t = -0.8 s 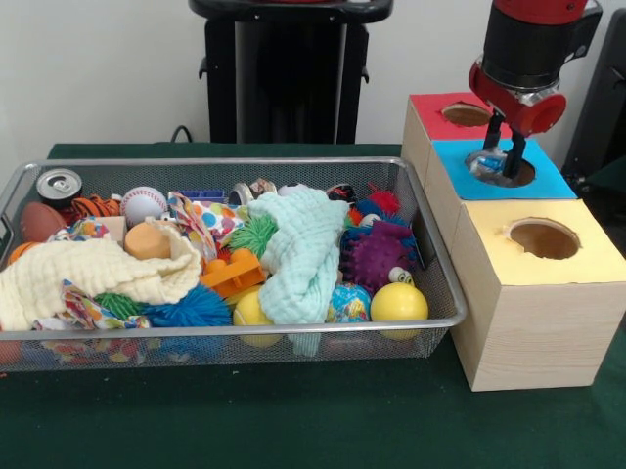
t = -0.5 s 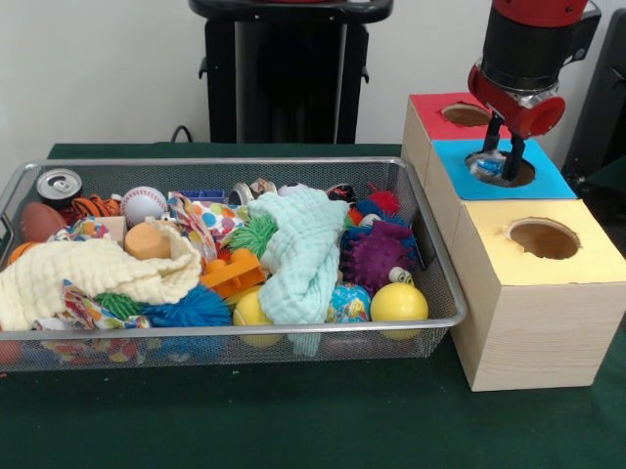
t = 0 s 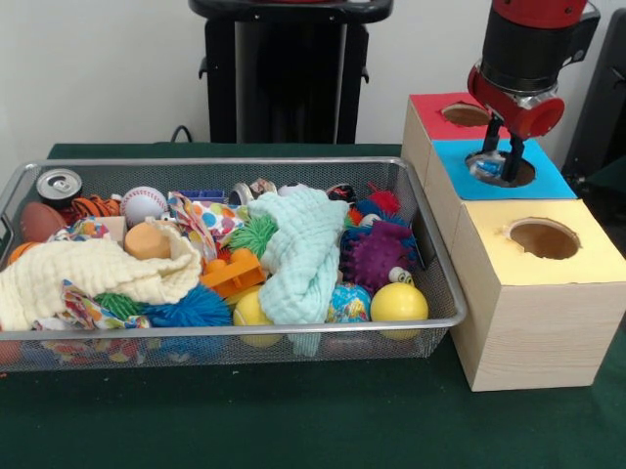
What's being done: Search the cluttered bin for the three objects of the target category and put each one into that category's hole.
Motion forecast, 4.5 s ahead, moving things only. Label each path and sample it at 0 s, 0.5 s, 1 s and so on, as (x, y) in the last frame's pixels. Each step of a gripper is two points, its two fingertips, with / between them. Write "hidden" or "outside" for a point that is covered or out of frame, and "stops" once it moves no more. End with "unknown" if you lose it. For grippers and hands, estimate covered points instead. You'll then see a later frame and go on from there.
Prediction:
wooden sorting box with three holes: (514, 242) (514, 242) (512, 242) (511, 241) (511, 241) (511, 241) (512, 232) (512, 227) (513, 237) (514, 242)
gripper: (496, 173)/(484, 162) (490, 180)/(479, 169) (478, 192)/(467, 182) (474, 207)/(464, 197) (478, 218)/(460, 201) (483, 212)/(464, 195) (491, 168)/(470, 152) (488, 164)/(467, 148) (447, 146)/(447, 146) (382, 126)/(382, 126)

